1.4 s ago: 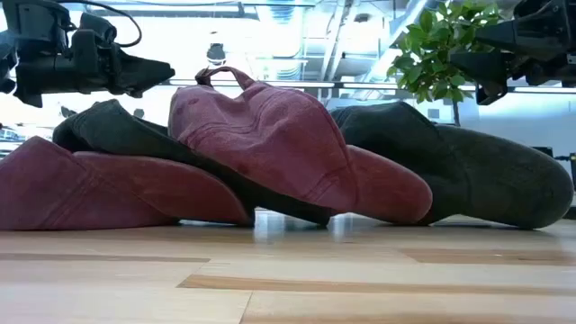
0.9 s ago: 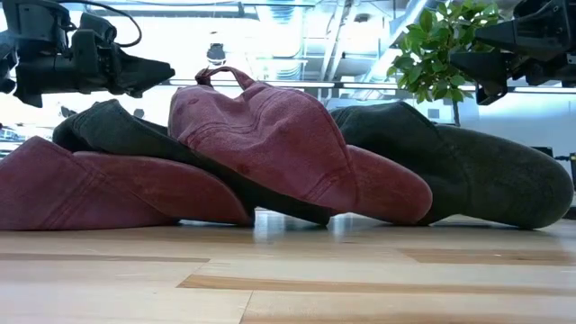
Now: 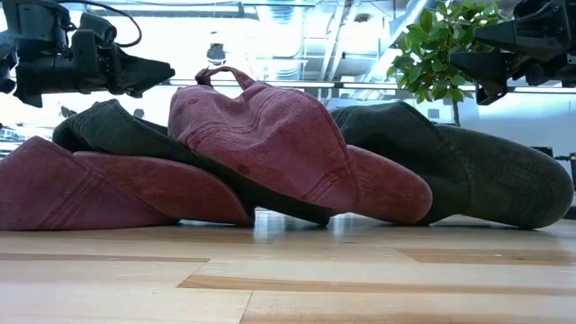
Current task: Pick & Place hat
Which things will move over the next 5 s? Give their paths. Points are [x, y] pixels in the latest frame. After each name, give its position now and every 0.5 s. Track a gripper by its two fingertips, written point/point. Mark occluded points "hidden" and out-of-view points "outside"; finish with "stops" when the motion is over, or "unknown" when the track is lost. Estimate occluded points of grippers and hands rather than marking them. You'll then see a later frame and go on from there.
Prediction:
dark green baseball cap: [452, 166] [452, 166] [452, 166] [452, 166] [452, 166] [452, 166] [452, 166] [452, 166] [451, 166] [435, 157] [398, 134]
red baseball cap: [292, 151] [292, 151] [292, 151] [292, 151] [292, 151] [292, 151] [292, 151] [292, 151] [292, 151] [277, 151] [237, 151]
dark green baseball cap: [176, 160] [176, 160] [176, 160] [176, 160] [176, 160] [176, 160] [176, 160] [176, 160] [176, 160] [160, 160] [122, 160]
red baseball cap: [108, 188] [108, 188] [108, 188] [108, 188] [108, 188] [108, 188] [108, 188] [108, 188] [108, 188] [98, 189] [74, 191]
robot's left gripper: [174, 74]/[170, 70] [174, 74]/[170, 70] [174, 74]/[170, 70] [174, 74]/[170, 70] [170, 43]/[161, 30] [169, 54]/[154, 35] [155, 27]/[132, 7] [189, 60]/[171, 43] [197, 57]/[181, 41] [199, 49]/[183, 32] [200, 43]/[185, 26]
robot's right gripper: [473, 39]/[450, 60] [473, 39]/[450, 60] [473, 39]/[450, 60] [473, 39]/[450, 60] [468, 6]/[447, 28] [457, 58]/[440, 81] [454, 93]/[434, 107] [496, 117]/[461, 131] [497, 167]/[464, 171] [483, 175]/[479, 177] [443, 115]/[442, 115]

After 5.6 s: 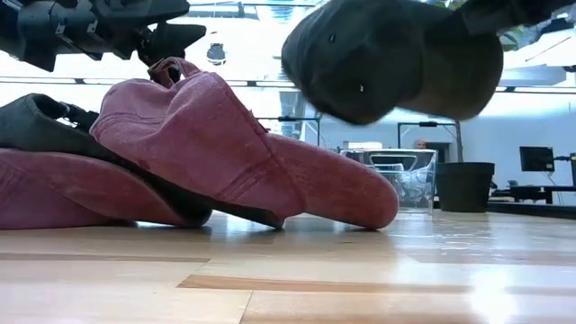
dark green baseball cap: [391, 56] [412, 31] [358, 9] [320, 5] hidden hidden hidden [324, 1] stops
robot's left gripper: [202, 30]/[187, 12] [203, 27]/[187, 8] [205, 27]/[191, 8] [205, 25]/[191, 7] [205, 23]/[191, 4] outside outside outside outside outside outside
robot's right gripper: [427, 37]/[427, 37] [432, 12]/[432, 12] outside outside outside outside outside outside outside outside outside

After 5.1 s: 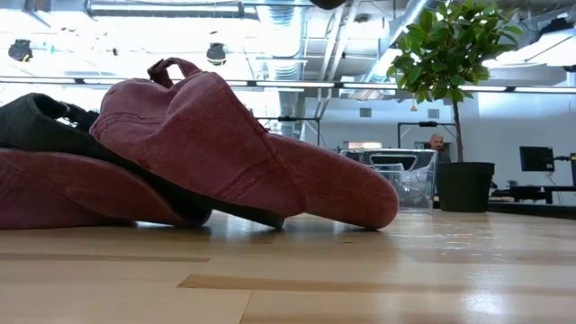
dark green baseball cap: [328, 3] [332, 5] [347, 3] hidden hidden hidden hidden hidden hidden [346, 5] hidden

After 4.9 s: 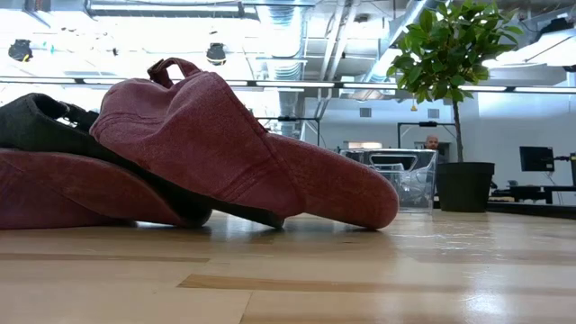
dark green baseball cap: hidden [265, 5] [290, 13] [281, 9] [284, 11] [286, 13] [290, 14] [294, 21] [305, 36] [335, 58] [365, 81]
robot's right gripper: outside outside outside outside outside outside outside outside outside outside [347, 32]/[347, 32]

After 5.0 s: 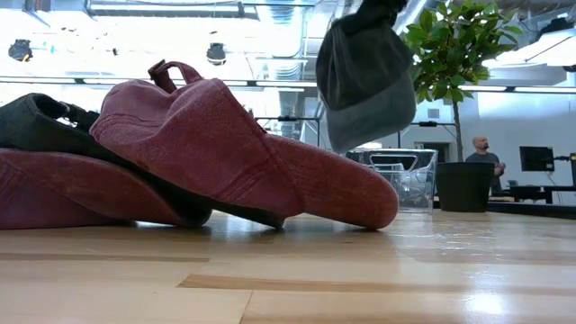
dark green baseball cap: [365, 81] [368, 93] [368, 106] [361, 128] [360, 142] [358, 140] [349, 151] [342, 150] stops
robot's right gripper: [347, 32]/[347, 32] [353, 52]/[353, 52] [353, 54]/[353, 54] [338, 93]/[338, 93] [339, 107]/[339, 107] [338, 100]/[338, 100] [325, 136]/[325, 136] [311, 133]/[311, 133] [307, 132]/[310, 132] [304, 129]/[314, 126] [298, 90]/[306, 92]

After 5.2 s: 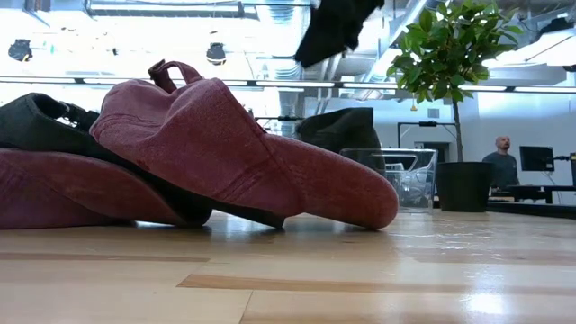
red baseball cap: [235, 153] [235, 153] [235, 153] [235, 153] [237, 152] [247, 152] [268, 151] [318, 63] [330, 47] [328, 43] [320, 34]
dark green baseball cap: [119, 160] [119, 160] [119, 160] [119, 160] [121, 160] [130, 159] [151, 156] [160, 161] stops
red baseball cap: [72, 191] [72, 191] [72, 191] [72, 191] [73, 190] [75, 186] [80, 177] [86, 184] stops
robot's left gripper: outside outside outside outside outside outside outside outside outside outside [228, 13]/[233, 15]
robot's right gripper: [296, 59]/[303, 65] [327, 26]/[323, 35] [399, 69]/[379, 75] [375, 115]/[358, 115] [349, 162]/[335, 154] [342, 205]/[332, 195] [327, 180]/[327, 180] [382, 64]/[381, 64] [402, 35]/[402, 35] [401, 33]/[401, 33] [396, 18]/[396, 18]

